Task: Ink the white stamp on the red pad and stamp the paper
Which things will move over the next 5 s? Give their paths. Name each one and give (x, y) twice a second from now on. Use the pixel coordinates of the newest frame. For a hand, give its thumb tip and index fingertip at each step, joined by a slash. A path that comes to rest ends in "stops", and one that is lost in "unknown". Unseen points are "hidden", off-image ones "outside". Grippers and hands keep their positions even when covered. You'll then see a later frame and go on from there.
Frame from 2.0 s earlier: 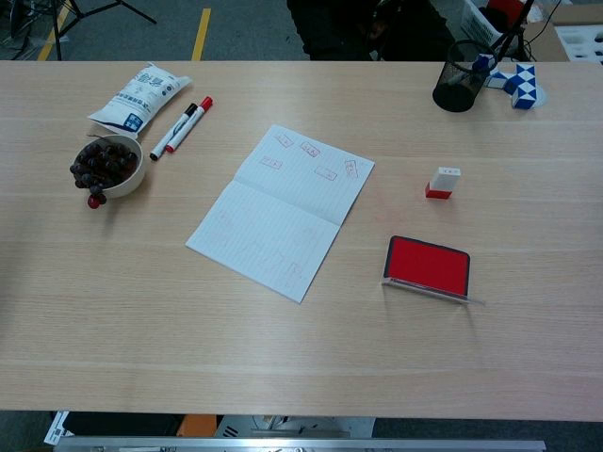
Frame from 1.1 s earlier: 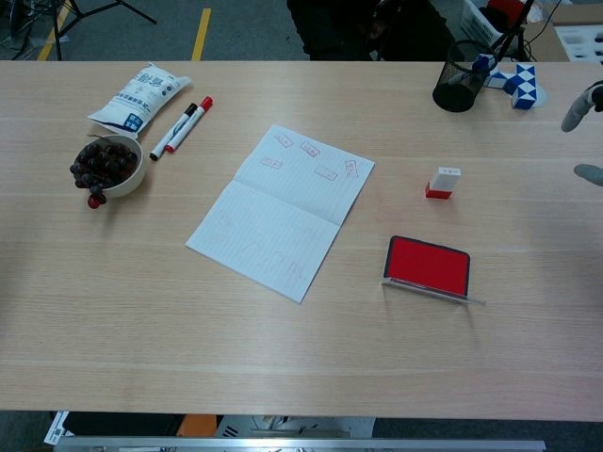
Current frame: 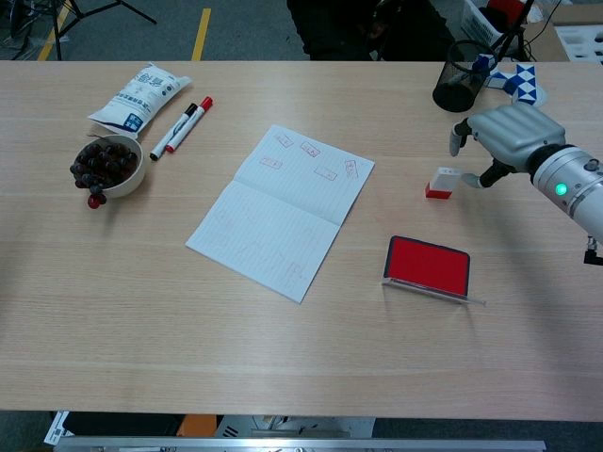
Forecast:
white stamp with red base: (443, 183) (443, 183) (443, 183) (443, 183) (432, 193) (433, 230) (431, 244) (429, 248) stops
five-fingered robot hand: (464, 177)/(454, 153) (452, 186)/(445, 168) (449, 183)/(442, 168) (449, 183)/(444, 169) (440, 193)/(434, 179) (442, 229)/(435, 217) (441, 243)/(431, 232) (438, 247)/(428, 237) (437, 250)/(428, 240) stops

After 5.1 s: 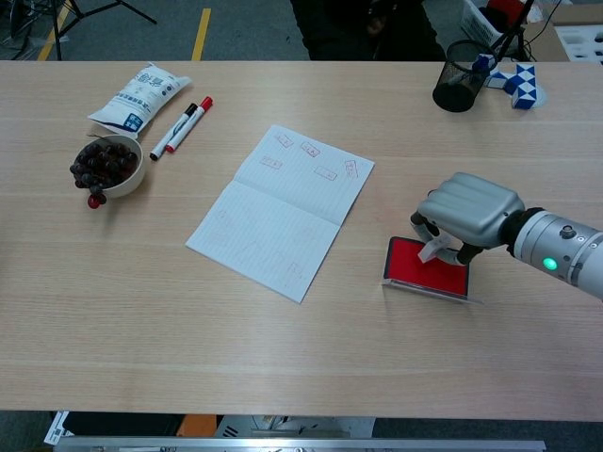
white stamp with red base: (430, 251) (411, 194) (374, 176) (345, 181) (338, 188) (336, 191) (334, 192) (333, 193) (333, 194) (362, 173) (401, 154)
five-fingered robot hand: (438, 252)/(431, 242) (419, 194)/(412, 183) (381, 176)/(374, 164) (351, 180)/(343, 168) (345, 187)/(334, 176) (340, 191)/(331, 179) (339, 194)/(329, 181) (337, 196)/(328, 183) (337, 196)/(328, 183) (366, 176)/(358, 162) (405, 159)/(397, 144)

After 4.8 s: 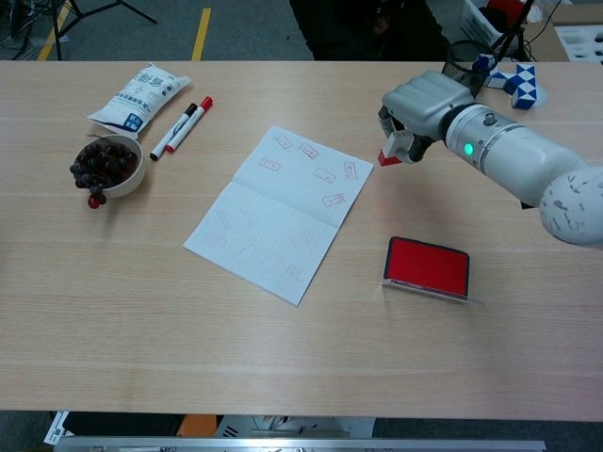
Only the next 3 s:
white stamp with red base: (395, 149) (408, 164) (404, 174) stops
five-fingered robot hand: (399, 153)/(391, 138) (412, 168)/(404, 153) (409, 178)/(399, 163) (408, 180)/(397, 165) (409, 173)/(393, 153) (457, 131)/(440, 107) outside

